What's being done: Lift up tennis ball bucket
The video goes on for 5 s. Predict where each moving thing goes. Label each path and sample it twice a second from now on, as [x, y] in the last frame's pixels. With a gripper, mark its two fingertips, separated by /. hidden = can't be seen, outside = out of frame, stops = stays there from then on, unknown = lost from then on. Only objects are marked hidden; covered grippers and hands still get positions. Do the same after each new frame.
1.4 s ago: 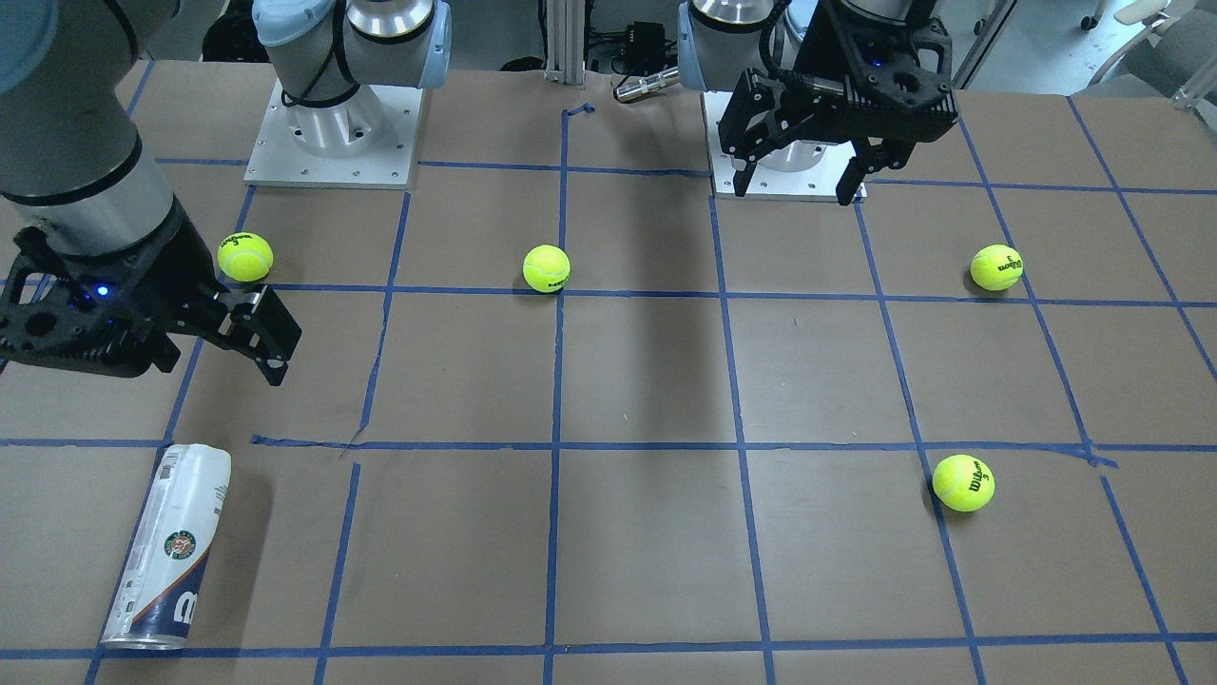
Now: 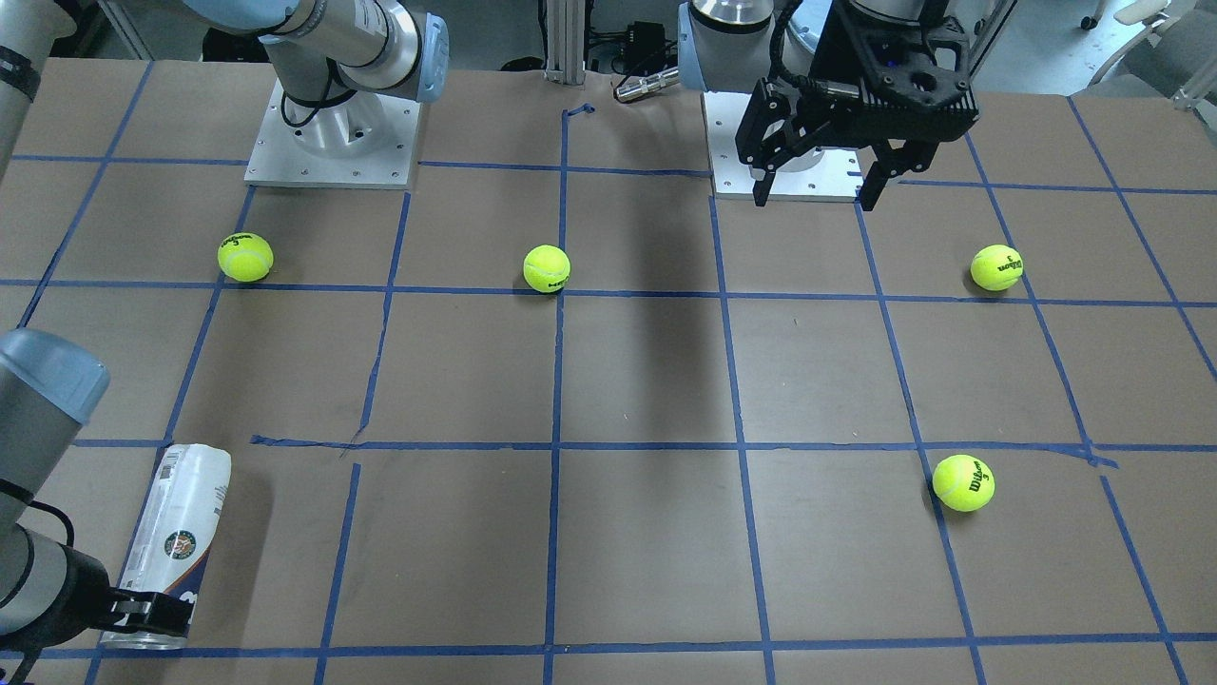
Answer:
white and blue tennis ball can: [169, 546] [169, 546] [169, 546] [169, 546] [184, 546] [201, 546] hidden hidden hidden [537, 455] [561, 452]
robot's right gripper: [177, 626]/[91, 619] [178, 629]/[95, 624] [191, 625]/[108, 628] [191, 627]/[111, 632] [188, 629]/[119, 633] [204, 631]/[132, 640] [346, 607]/[272, 630] [519, 541]/[460, 581] [598, 481]/[564, 535] [641, 433]/[632, 489] [656, 413]/[664, 467]

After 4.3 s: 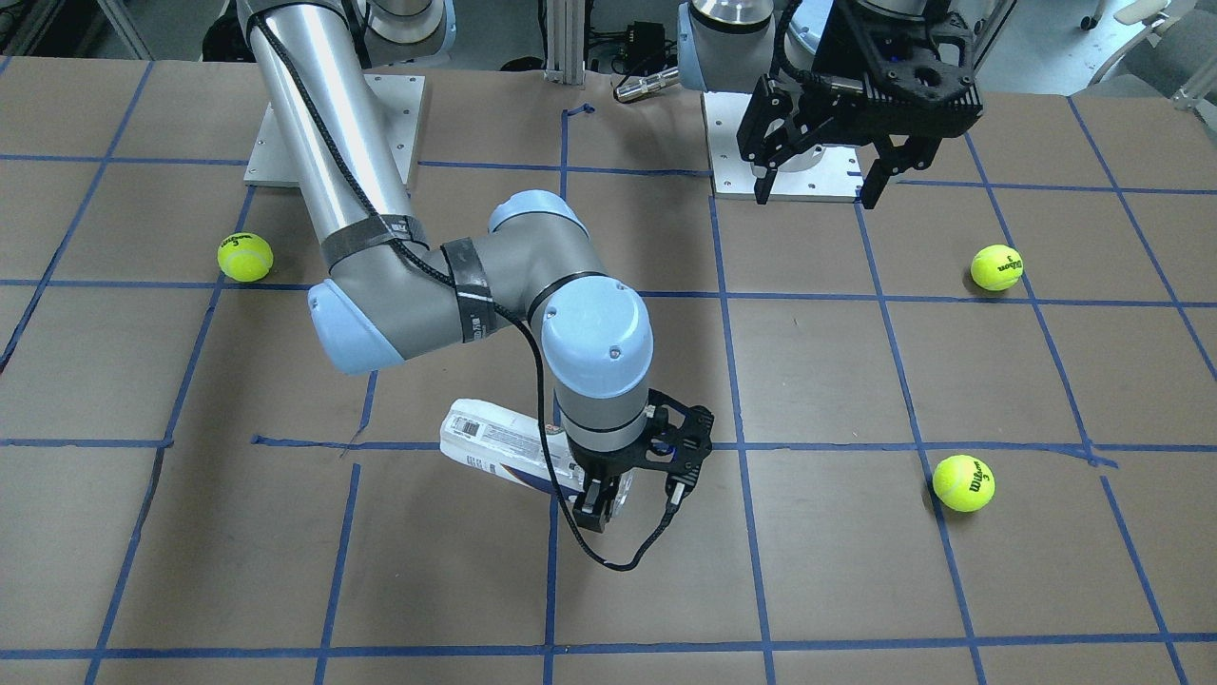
white and blue tennis ball can: [529, 457] [552, 453] [576, 449] [595, 441] [605, 434] stops
robot's left gripper: [860, 206]/[763, 201] [860, 206]/[764, 202] [860, 206]/[764, 202] [860, 206]/[764, 201] [861, 210]/[765, 206] [868, 255]/[782, 245] [837, 362]/[768, 345] [757, 419]/[707, 405] [700, 425]/[663, 411] [661, 419]/[629, 407] [637, 419]/[619, 411]
robot's right gripper: [623, 453]/[604, 509] [655, 415]/[659, 469] [657, 411]/[670, 463] [664, 410]/[671, 463] [674, 394]/[680, 458] [648, 402]/[645, 473] [521, 381]/[488, 461] [439, 294]/[356, 356] [368, 269]/[255, 292] [301, 286]/[188, 287] [316, 280]/[207, 283]

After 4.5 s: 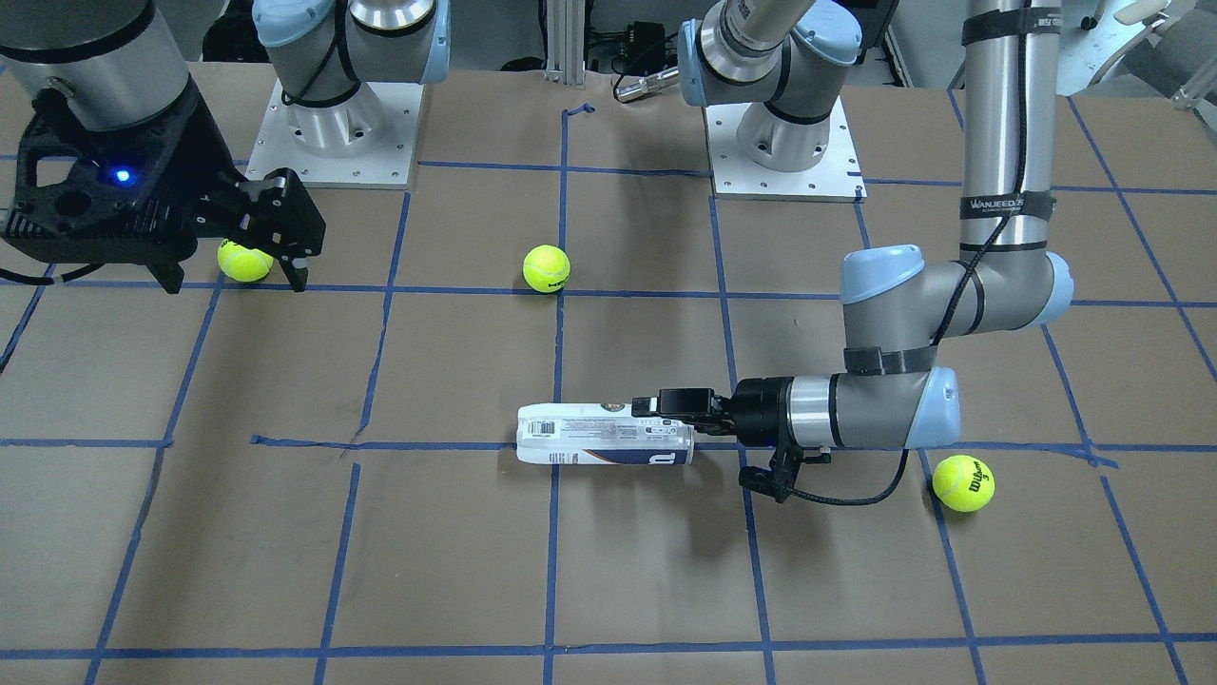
white and blue tennis ball can: [605, 434] [606, 440] [607, 446] [616, 455] [650, 475] [673, 489] [666, 488] stops
robot's left gripper: [664, 419]/[632, 407] [639, 419]/[618, 411] [631, 421]/[629, 420] [649, 421]/[645, 421] [659, 429]/[654, 428] [649, 446]/[644, 445] [642, 454]/[636, 453] [637, 448]/[632, 447] [638, 450]/[628, 447] [669, 445]/[598, 424] [701, 353]/[604, 329]
robot's right gripper: [302, 286]/[188, 287] [316, 282]/[208, 284] [321, 266]/[214, 268] [317, 274]/[208, 277] [321, 274]/[213, 277] stops

